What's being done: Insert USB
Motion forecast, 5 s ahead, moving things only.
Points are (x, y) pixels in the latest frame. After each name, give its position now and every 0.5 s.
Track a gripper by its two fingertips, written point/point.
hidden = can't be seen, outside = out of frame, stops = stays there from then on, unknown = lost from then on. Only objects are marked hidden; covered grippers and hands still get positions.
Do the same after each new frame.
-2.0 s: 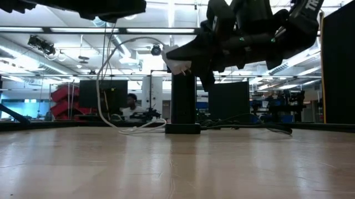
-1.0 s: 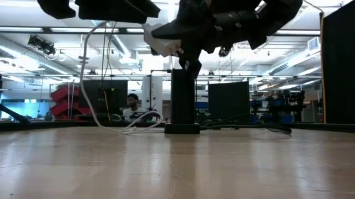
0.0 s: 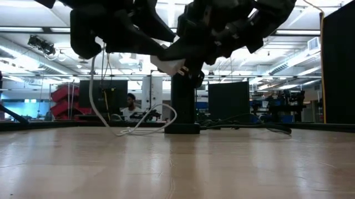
white USB wall charger: (168, 60) (170, 61) (172, 63) (166, 64) (150, 58) (133, 48) (127, 61) (126, 75) (127, 73) (127, 70) (128, 67)
white USB cable: (119, 106) (118, 108) (117, 109) (114, 109) (112, 107) (113, 104) (115, 109) (118, 114) (117, 113) stops
black tower power strip: (183, 102) (183, 102) (183, 102) (183, 102) (183, 102) (183, 102) (183, 102) (183, 102) (183, 101) (185, 95) (187, 89)
robot's left gripper: (175, 40)/(164, 51) (176, 52)/(165, 63) (177, 56)/(167, 66) (175, 59)/(167, 65) (146, 69)/(141, 73) (136, 46)/(135, 47) (125, 67)/(123, 71) (129, 70)/(129, 75) (129, 69)/(129, 74) (131, 65)/(131, 70) (132, 64)/(131, 69)
robot's right gripper: (160, 60)/(159, 66) (161, 60)/(161, 65) (162, 60)/(161, 66) (162, 55)/(161, 64) (164, 36)/(161, 60) (168, 28)/(169, 41) (176, 61)/(182, 67) (185, 66)/(187, 74) (183, 64)/(188, 72) (180, 75)/(184, 85) (175, 98)/(178, 102)

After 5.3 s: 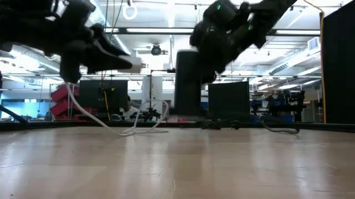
white USB wall charger: (129, 65) (130, 55) (132, 45) (134, 39) (138, 40) (144, 45) (145, 37) (143, 25) (140, 21) (144, 37) (156, 51)
white USB cable: (114, 111) (113, 110) (112, 108) (111, 107) (112, 108) (115, 109) (116, 107) (123, 104) (135, 102) (137, 104) (140, 106)
black tower power strip: (188, 86) (182, 74) (176, 62) (172, 55) (173, 56) (175, 63) (174, 55) (173, 44) (169, 40) (172, 52) (184, 59)
robot's left gripper: (132, 59)/(131, 64) (138, 28)/(136, 34) (137, 28)/(133, 37) (138, 33)/(133, 43) (144, 32)/(140, 43) (152, 41)/(148, 52) (154, 31)/(150, 42) (157, 18)/(153, 28) (163, 30)/(160, 41) (160, 28)/(158, 41) (145, 19)/(146, 31)
robot's right gripper: (183, 81)/(182, 87) (176, 33)/(171, 48) (168, 40)/(163, 57) (169, 35)/(163, 54) (171, 33)/(164, 53) (165, 49)/(165, 66) (170, 34)/(163, 53) (176, 17)/(163, 38) (167, 21)/(160, 42) (163, 39)/(160, 54) (181, 60)/(179, 69)

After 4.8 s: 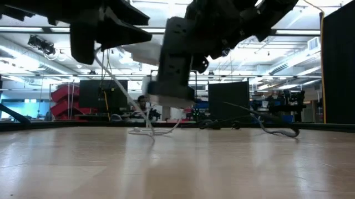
white USB wall charger: (147, 52) (169, 49) (168, 33) (163, 12) hidden hidden hidden hidden hidden (175, 3) (180, 75)
white USB cable: (138, 106) (143, 107) (140, 103) (132, 97) (128, 93) (126, 90) (126, 91) (125, 93) (129, 94) (123, 78) (141, 103)
black tower power strip: (176, 63) (197, 54) (195, 42) (183, 23) (180, 11) (179, 4) (179, 5) (182, 6) (182, 6) (204, 17) (210, 80)
robot's left gripper: (151, 24)/(151, 37) (132, 16)/(134, 22) (117, 86)/(113, 85) (125, 118)/(121, 123) (139, 119)/(136, 125) (136, 132)/(130, 137) (142, 126)/(138, 130) (133, 135)/(126, 139) (129, 137)/(129, 138) (128, 90)/(128, 90) (113, 44)/(113, 44)
robot's right gripper: (169, 53)/(167, 65) (191, 48)/(189, 58) (189, 32)/(186, 44) (183, 13)/(181, 27) outside/(178, 8) outside outside outside/(179, 1) outside outside/(191, 2) (206, 82)/(203, 87)

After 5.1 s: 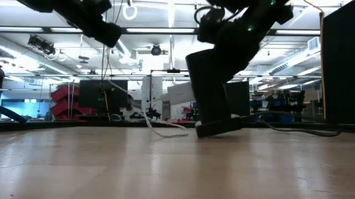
white USB wall charger: (181, 93) (189, 98) (192, 99) (193, 99) (192, 98) (188, 95) (178, 86) (173, 85) (172, 83) (174, 81) (176, 80)
white USB cable: (146, 111) (171, 113) (164, 96) (138, 114) (139, 121) (156, 121) (148, 118) (142, 116) (137, 114) (131, 111) (127, 110)
black tower power strip: (211, 95) (211, 99) (214, 101) (214, 101) (214, 98) (210, 96) (199, 87) (194, 89) (194, 87) (196, 84) (198, 83)
robot's left gripper: (113, 41)/(113, 41) (131, 11)/(131, 11) (115, 23)/(115, 23) (64, 92)/(64, 92) (65, 122)/(64, 122) (77, 90)/(73, 94) (101, 61)/(100, 71) (128, 57)/(128, 58) (146, 83)/(145, 84) (111, 95)/(116, 102) (105, 112)/(107, 119)
robot's right gripper: (203, 91)/(202, 94) (203, 98)/(207, 97) (206, 100)/(211, 98) (207, 101)/(212, 98) (206, 97)/(211, 96) (202, 94)/(207, 93) (191, 85)/(196, 87) (185, 85)/(189, 89) (177, 68)/(181, 75) (185, 60)/(185, 70) (192, 82)/(196, 86)

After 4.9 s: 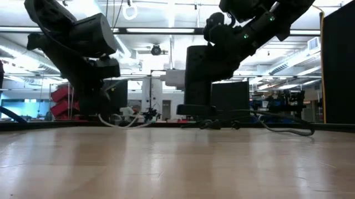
white USB wall charger: (175, 78) (180, 86) (181, 87) (180, 86) (184, 89) (182, 90) (179, 94) stops
white USB cable: (127, 108) (127, 114) (125, 117) (122, 116) (124, 116) (123, 117) stops
black tower power strip: (197, 81) (202, 89) (204, 92) (206, 92) (210, 96) (208, 96) (205, 99) stops
robot's left gripper: (107, 108)/(109, 115) (94, 116)/(94, 123) (115, 86)/(111, 86) (126, 52)/(123, 46) (126, 54)/(123, 47) (128, 69)/(125, 64) (128, 69)/(125, 64) (130, 54)/(128, 50) (130, 52)/(129, 48) (133, 60)/(133, 55) (158, 70)/(159, 67)
robot's right gripper: (191, 78)/(194, 83) (199, 92)/(203, 96) (198, 90)/(201, 94) (197, 84)/(196, 89) (206, 95)/(205, 100) (201, 86)/(201, 95) (205, 70)/(204, 81) (235, 35)/(228, 48) (254, 20)/(246, 36) (247, 30)/(240, 46) (217, 55)/(215, 64)

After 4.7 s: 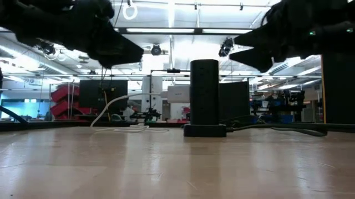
white USB wall charger: (179, 94) (178, 94) (177, 94) (177, 94) (177, 94) (178, 93) (184, 88) (185, 88) (182, 96) (182, 96) (169, 106)
black tower power strip: (205, 99) (204, 99) (203, 99) (203, 99) (203, 99) (204, 98) (209, 93) (210, 92) (209, 99) (209, 100) (212, 101)
robot's left gripper: (144, 59)/(143, 53) (161, 79)/(163, 76) (173, 79)/(175, 72) (183, 107)/(184, 106) (184, 101)/(185, 99) (183, 97)/(183, 96) (190, 87)/(190, 86) (190, 88)/(190, 87) (187, 99)/(188, 98) (185, 102)/(185, 102) (167, 115)/(168, 116)
robot's right gripper: (233, 42)/(229, 55) (214, 60)/(212, 69) (209, 67)/(205, 76) (210, 80)/(206, 86) (210, 77)/(206, 84) (209, 76)/(205, 83) (207, 71)/(204, 78) (206, 73)/(204, 78) (194, 90)/(194, 93) (199, 90)/(198, 93) (204, 93)/(203, 95)

